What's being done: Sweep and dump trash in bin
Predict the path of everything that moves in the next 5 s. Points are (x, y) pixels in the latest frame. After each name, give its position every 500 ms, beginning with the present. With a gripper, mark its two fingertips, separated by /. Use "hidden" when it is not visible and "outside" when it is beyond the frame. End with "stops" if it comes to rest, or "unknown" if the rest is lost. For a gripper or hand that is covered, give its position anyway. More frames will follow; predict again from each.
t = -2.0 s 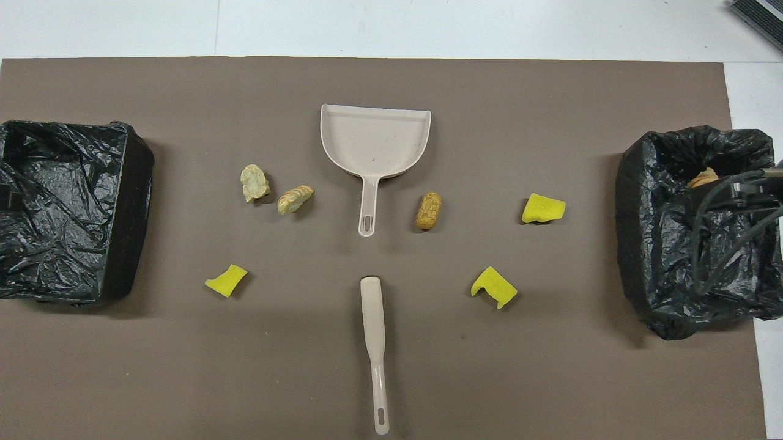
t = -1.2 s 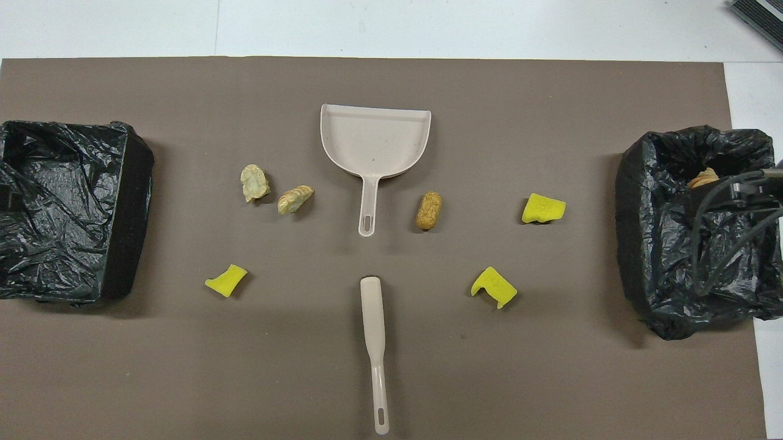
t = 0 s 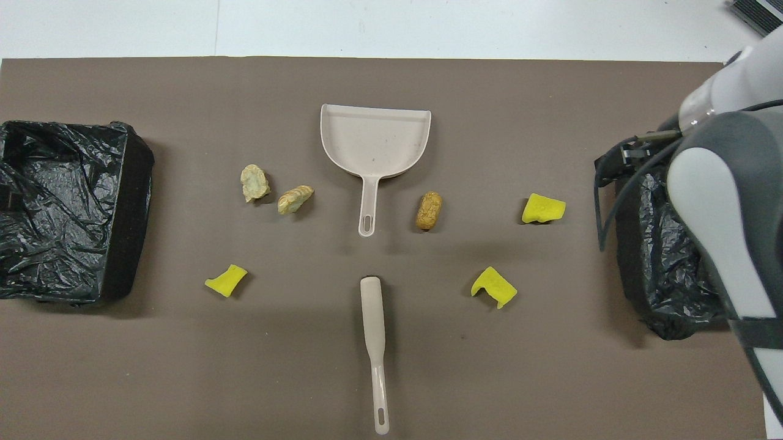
beige dustpan: (374, 159) (374, 159) (374, 159) (374, 159) (374, 159) (374, 160) (383, 152) (394, 140) (404, 134) (423, 145) (426, 163)
robot's left gripper: (11, 202)/outside (11, 202)/outside (11, 202)/outside (11, 202)/outside (64, 231)/outside (163, 260)/(95, 259) (237, 288)/(175, 285) (316, 338)/(259, 338) (388, 363)/(338, 364) (395, 368)/(351, 368) (400, 386)/(362, 386)
robot's right gripper: (658, 174)/(600, 179) (571, 169)/(516, 171) (470, 183)/(418, 178) (398, 211)/(351, 202) (392, 217)/(347, 209) (394, 210)/(358, 204) (387, 204)/(371, 202) (423, 172)/(406, 175) (454, 176)/(441, 187) (484, 164)/(475, 179) (490, 174)/(484, 189)

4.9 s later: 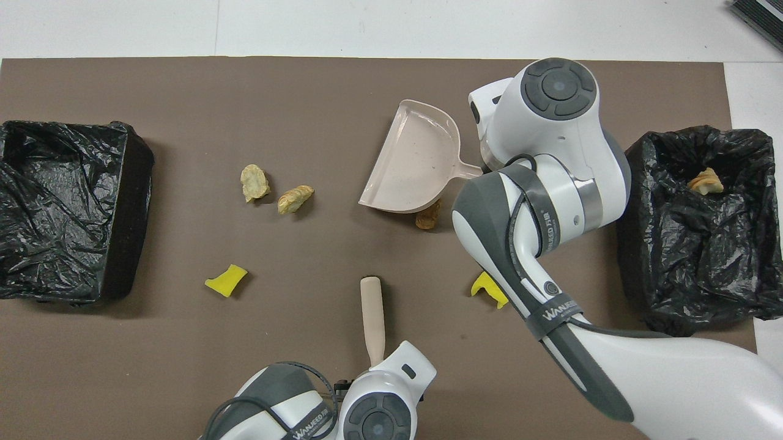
beige dustpan: (426, 160) (427, 172) (425, 179) (407, 189) (379, 202) (363, 209) stops
beige hand brush: (374, 353) (378, 353) (362, 340) (289, 294) (194, 239) (170, 213) (232, 227) (295, 252) (283, 277) (235, 316) (198, 348)
pale pastry piece: (254, 183) (254, 183) (254, 183) (254, 183) (254, 183) (254, 183) (286, 192) (334, 202) (346, 203) stops
striped croissant piece: (295, 199) (295, 199) (295, 199) (295, 199) (295, 199) (293, 200) (318, 209) (357, 222) (365, 225) stops
robot's left gripper: (399, 382)/(361, 383) (397, 394)/(365, 394) (380, 387)/(366, 387) (305, 339)/(290, 339) (178, 277)/(162, 277) (174, 245)/(159, 245) (235, 261)/(222, 260) (313, 291)/(300, 287) (294, 313)/(279, 313) (229, 374)/(213, 380) (224, 378)/(210, 386)
robot's right gripper: (490, 171)/(483, 187) (490, 178)/(485, 194) (486, 180)/(482, 196) (475, 185)/(472, 202) (429, 199)/(428, 215) (421, 202)/(421, 218) stops

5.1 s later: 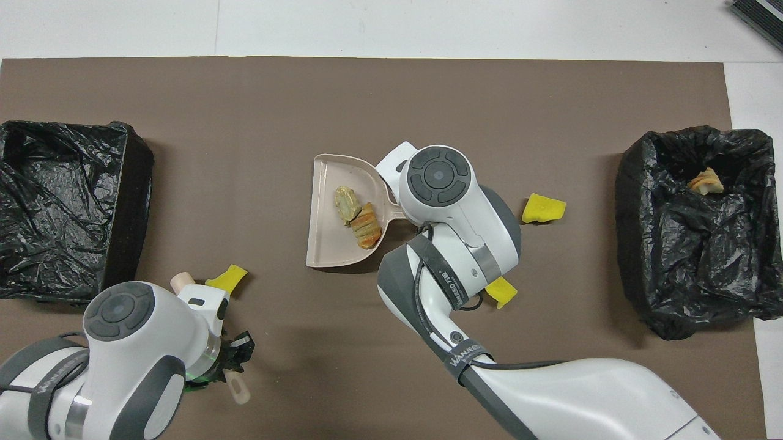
beige dustpan: (361, 210) (361, 210) (361, 210) (362, 209) (367, 206) (379, 187) (386, 174) (407, 160) (459, 149) (516, 152) (586, 161)
beige hand brush: (210, 339) (272, 308) (312, 299) (311, 295) (279, 289) (278, 296) (312, 328) (354, 373) (375, 398) (380, 398) (383, 398)
pale pastry piece: (346, 203) (346, 203) (346, 203) (348, 202) (352, 198) (367, 180) (373, 168) (391, 153) (440, 143) (494, 146) (562, 153)
striped croissant piece: (365, 225) (365, 225) (365, 225) (366, 224) (370, 221) (384, 204) (390, 192) (409, 178) (459, 169) (514, 172) (583, 179)
small yellow sponge scrap: (226, 280) (288, 262) (343, 248) (347, 245) (350, 242) (361, 222) (366, 211) (386, 198) (436, 189) (493, 193) (562, 202)
robot's left gripper: (235, 368)/(222, 376) (298, 332)/(286, 338) (330, 335)/(317, 336) (322, 331)/(309, 332) (289, 328)/(275, 330) (289, 333)/(275, 335) (318, 367)/(304, 368) (364, 420)/(350, 421) outside outside (394, 426)/(359, 428)
robot's right gripper: (422, 203)/(421, 219) (422, 204)/(422, 220) (422, 204)/(422, 220) (422, 204)/(422, 220) (428, 201)/(427, 216) (440, 186)/(437, 202) (451, 172)/(449, 187) (469, 161)/(466, 177) (531, 146)/(528, 163) (582, 148)/(581, 165) (660, 152)/(660, 169)

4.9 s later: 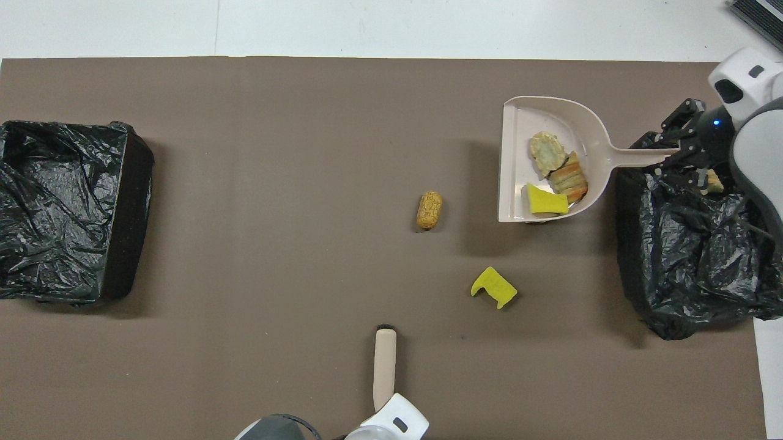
beige dustpan: (570, 159) (638, 166) (739, 189) (763, 212) (773, 224) (771, 212) (751, 198) (686, 186) (600, 177) (527, 157) (456, 144)
pale pastry piece: (547, 152) (610, 160) (709, 180) (687, 209) (670, 218) (670, 218) (670, 218) (670, 218) (670, 218) hidden (670, 218)
striped croissant piece: (568, 177) (634, 184) (737, 206) (715, 232) (699, 243) (699, 243) hidden hidden (699, 243) hidden (699, 243)
small yellow sponge scrap: (547, 200) (612, 209) (711, 228) (706, 263) (702, 276) stops
robot's left gripper: (393, 436)/(366, 438) (369, 349)/(318, 349) (252, 251)/(186, 245) (65, 212)/outside outside outside outside outside outside outside outside
robot's right gripper: (645, 151)/(645, 169) (719, 158)/(720, 176) outside outside outside outside outside outside (688, 170)/(686, 190) (603, 171)/(596, 188) (508, 178)/(494, 189)

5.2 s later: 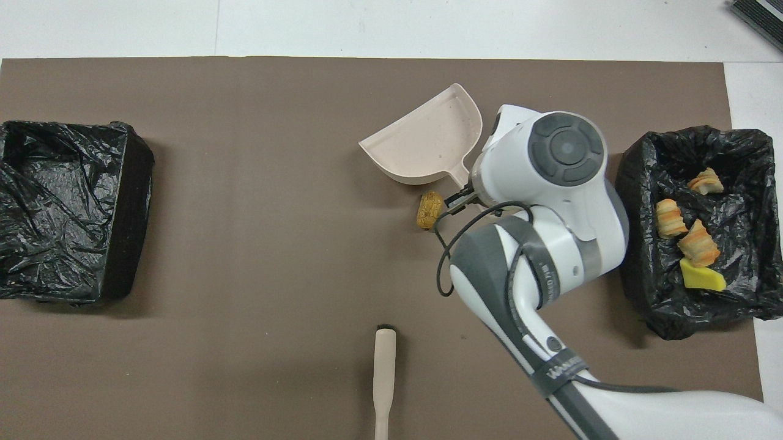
beige dustpan: (432, 142) (385, 169) (378, 187) stops
beige hand brush: (383, 396) (383, 396) (383, 396) (383, 396) (383, 396) (383, 396) (383, 396) (383, 396) (383, 396) (391, 388) (442, 341)
robot's left gripper: outside outside outside outside outside outside outside outside (18, 245)/outside (201, 235)/(123, 227) (349, 224)/(289, 224)
robot's right gripper: (478, 187)/(463, 195) (390, 224)/(374, 226) (392, 241)/(368, 240) (399, 274)/(351, 274) (391, 334)/(341, 335) (404, 399)/(356, 397) (400, 428)/(362, 424) (395, 436)/(362, 431) outside (388, 436)/(375, 434) (441, 378)/(428, 375)

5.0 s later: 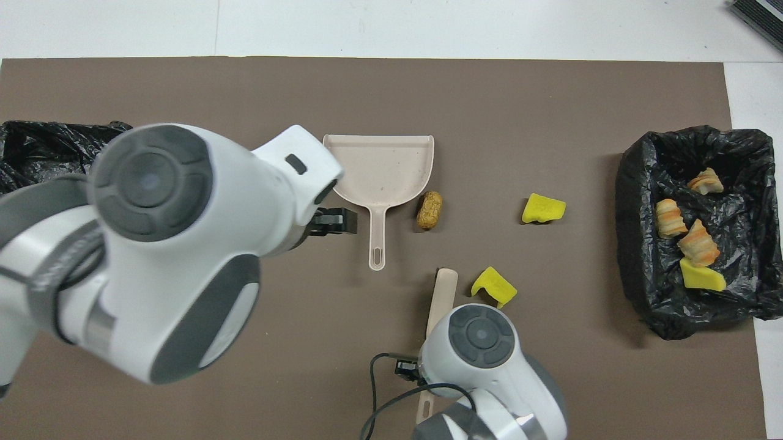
beige dustpan: (378, 188) (378, 188) (378, 188) (377, 188) (380, 186) (379, 194) (371, 212) (354, 229) (346, 241) (351, 253) (351, 257)
beige hand brush: (436, 346) (514, 288) (557, 242) (568, 226) (573, 224) (577, 224) (577, 224) (580, 221) (589, 221) (564, 238) (504, 258)
brown nugget: (428, 210) (428, 210) (428, 210) (428, 210) (429, 211) (432, 216) (434, 224) stops
wedge-shaped yellow sponge scrap: (543, 209) (543, 209) (543, 209) (543, 209) (543, 209) (543, 209) (543, 209) (543, 209) (543, 209) (524, 213) (466, 222)
robot's left gripper: (341, 224)/(279, 224) (397, 224)/(347, 226) (394, 224)/(347, 225) (392, 228)/(356, 227) (381, 229)/(366, 227) (369, 236)/(355, 230) (327, 250)/(316, 237) (284, 248)/(280, 233) (289, 259)/(285, 244) (293, 275)/(290, 258) (292, 285)/(288, 268)
robot's right gripper: (435, 382)/(422, 379) (519, 327)/(505, 325) (575, 271)/(561, 273) (583, 259)/(569, 261) (588, 257)/(574, 259) (591, 256)/(577, 259) (591, 256)/(577, 258) (592, 252)/(578, 254) (602, 247)/(589, 249) (583, 263)/(571, 265) (513, 285)/(501, 288)

